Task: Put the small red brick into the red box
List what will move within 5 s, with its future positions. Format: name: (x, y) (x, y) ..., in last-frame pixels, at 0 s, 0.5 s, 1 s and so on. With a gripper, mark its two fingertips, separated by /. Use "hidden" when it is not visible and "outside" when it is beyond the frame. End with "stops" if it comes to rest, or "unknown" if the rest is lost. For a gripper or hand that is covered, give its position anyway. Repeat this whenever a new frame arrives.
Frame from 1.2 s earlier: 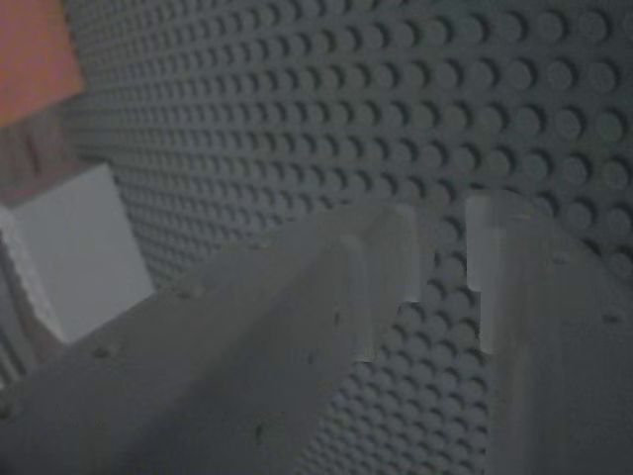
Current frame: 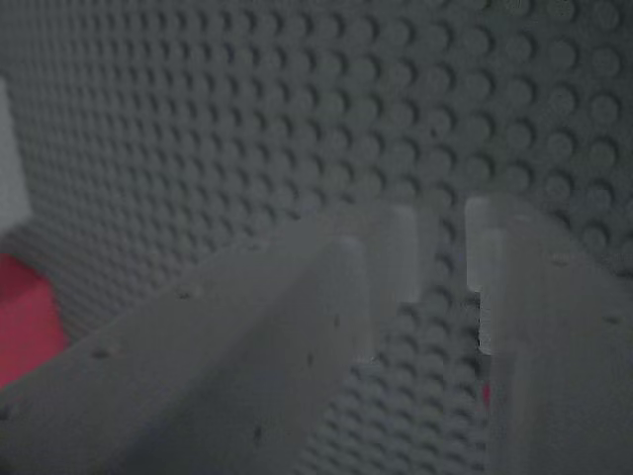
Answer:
small red brick: (514, 398) (481, 289) (449, 202) (426, 203) (416, 212) (415, 227) (414, 236) (413, 236) (412, 236) (411, 236) hidden
gripper: (417, 252)/(468, 243) (341, 244)/(468, 242) (275, 237)/(468, 242) (249, 237)/(468, 243) (272, 239)/(468, 243) (327, 244)/(469, 243) (360, 246)/(469, 243) (359, 246)/(468, 243) (358, 246)/(468, 242) (371, 248)/(468, 241) (404, 251)/(468, 241)

